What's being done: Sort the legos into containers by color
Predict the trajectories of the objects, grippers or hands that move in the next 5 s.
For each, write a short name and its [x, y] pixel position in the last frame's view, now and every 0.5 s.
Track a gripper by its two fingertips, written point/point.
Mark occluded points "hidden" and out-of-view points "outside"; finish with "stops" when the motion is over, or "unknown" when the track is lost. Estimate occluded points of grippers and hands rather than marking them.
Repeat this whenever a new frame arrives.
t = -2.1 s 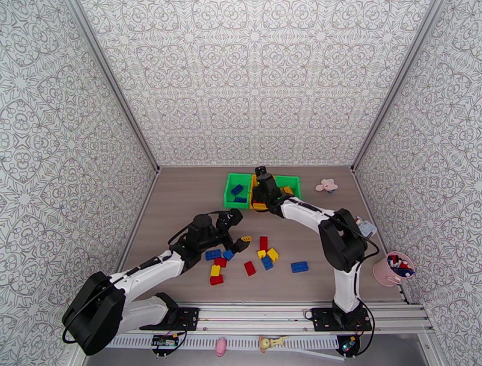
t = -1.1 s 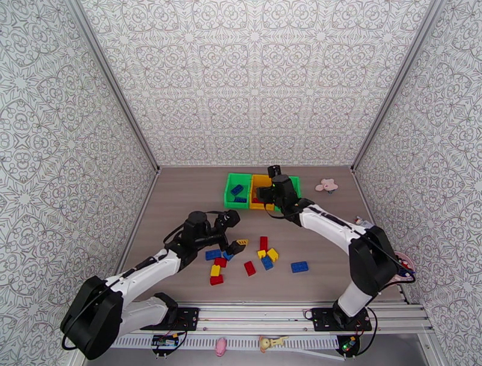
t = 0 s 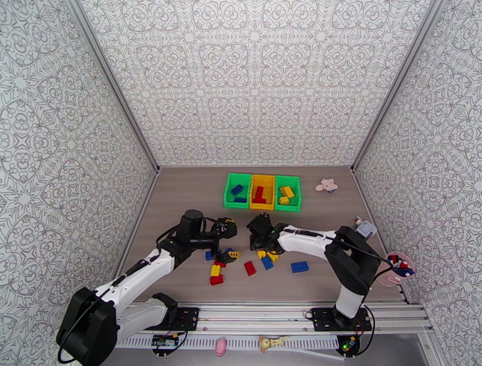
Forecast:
left gripper: [239, 255]/[232, 222] [238, 255]/[232, 222] [239, 253]/[233, 221] [240, 246]/[231, 216] [240, 241]/[230, 213] [242, 238]/[234, 209] [243, 242]/[241, 213] [239, 254]/[244, 224] [237, 258]/[245, 232] [237, 248]/[244, 229] [237, 237]/[242, 227]
right gripper: [255, 245]/[268, 244] [258, 244]/[267, 243] [256, 239]/[265, 239] [255, 211]/[263, 211] [253, 195]/[262, 194] [255, 195]/[261, 190] [261, 203]/[270, 187] [268, 222]/[280, 197] [271, 242]/[275, 214] [266, 242]/[272, 213] [261, 242]/[268, 211]

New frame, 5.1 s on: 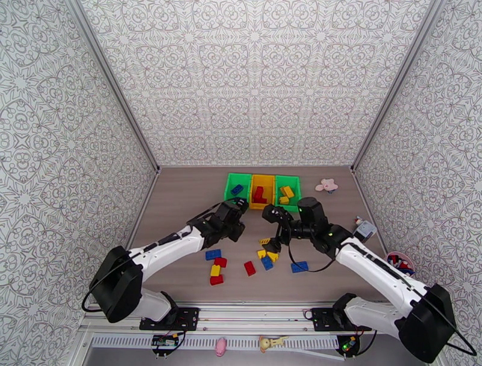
left gripper: [237, 235]/[242, 227] [238, 210]/[241, 203] [239, 196]/[242, 189] [240, 202]/[241, 191] [229, 221]/[230, 210] [224, 237]/[224, 226] [220, 253]/[218, 242] [220, 256]/[219, 246] [224, 251]/[223, 241] [228, 241]/[228, 232] [237, 214]/[236, 206]
right gripper: [260, 242]/[267, 210] [258, 231]/[268, 202] [257, 227]/[269, 198] [255, 235]/[264, 205] [246, 247]/[249, 217] [245, 248]/[246, 218] [244, 249]/[244, 219] [244, 248]/[244, 218] [244, 245]/[246, 216] [245, 242]/[249, 214] [248, 237]/[255, 211]

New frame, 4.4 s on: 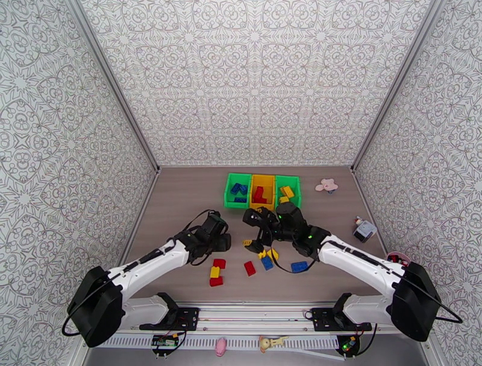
left gripper: [227, 246]/[226, 237] [235, 219]/[235, 211] [242, 197]/[242, 189] [246, 191]/[246, 182] [243, 199]/[244, 188] [249, 220]/[242, 200] [254, 252]/[244, 224] [253, 268]/[244, 237] [250, 271]/[242, 240] stops
right gripper: [245, 243]/[248, 215] [248, 238]/[254, 211] [250, 235]/[259, 209] [252, 236]/[261, 209] [256, 233]/[266, 206] [266, 230]/[280, 205] [272, 242]/[284, 228] [268, 254]/[279, 247] [266, 257]/[277, 251] stops

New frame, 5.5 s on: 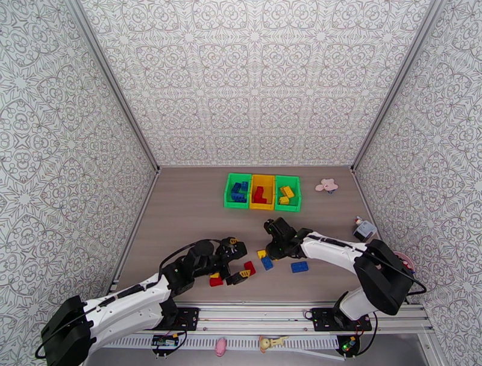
yellow lego brick: [273, 255] hidden hidden hidden hidden hidden hidden [291, 197] stops
left gripper: [249, 273]/[239, 243] [249, 269]/[237, 240] [248, 261]/[234, 234] [246, 253]/[230, 229] [242, 249]/[227, 224] [235, 259]/[226, 238] [229, 269]/[226, 252] [223, 277]/[225, 264] [220, 276]/[221, 265] [217, 276]/[218, 266] [224, 261]/[226, 252]
right gripper: [269, 257]/[277, 252] [270, 250]/[279, 246] [276, 218]/[284, 214] [285, 193]/[292, 188] [282, 191]/[292, 186] [277, 204]/[286, 191] [271, 217]/[280, 195] [267, 228]/[276, 199] [267, 228]/[276, 200] [267, 229]/[276, 201] [268, 227]/[280, 199]

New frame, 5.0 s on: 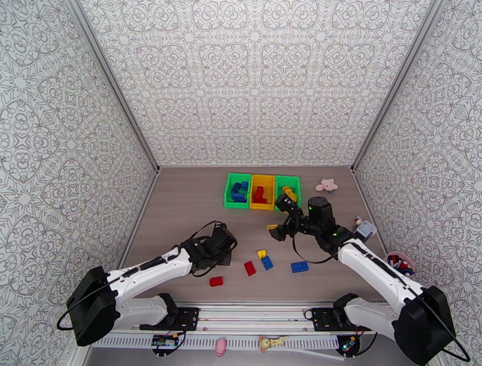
yellow lego brick: hidden [253, 212] [272, 197] [284, 187] hidden hidden hidden [291, 194] stops
left gripper: [224, 261]/[226, 252] [246, 224]/[251, 216] [269, 202]/[275, 196] [282, 192]/[288, 187] [286, 197]/[292, 189] [271, 218]/[276, 209] [252, 244]/[256, 233] [233, 269]/[236, 258] [228, 275]/[229, 264] [222, 281]/[222, 271] [220, 282]/[218, 272]
right gripper: [268, 227]/[280, 199] [276, 223]/[291, 198] [281, 218]/[299, 195] [285, 219]/[303, 197] [286, 220]/[304, 197] [280, 226]/[295, 201] [273, 233]/[285, 206] [266, 241]/[275, 211] [265, 241]/[273, 210] stops

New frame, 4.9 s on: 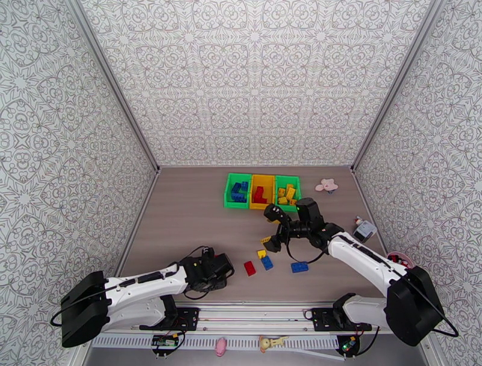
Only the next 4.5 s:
left gripper: [218, 286]/[216, 276] [230, 260]/[230, 251] [250, 220]/[250, 211] [262, 191]/[263, 183] [264, 189]/[265, 181] [264, 194]/[265, 183] [253, 219]/[253, 194] [234, 249]/[245, 220] [217, 269]/[242, 247] [216, 272]/[242, 252]
right gripper: [263, 240]/[270, 209] [264, 236]/[273, 206] [270, 231]/[285, 204] [276, 224]/[294, 200] [279, 220]/[300, 198] [276, 224]/[295, 200] [271, 234]/[287, 206] [267, 242]/[279, 212] [263, 248]/[272, 217] [261, 247]/[269, 216]

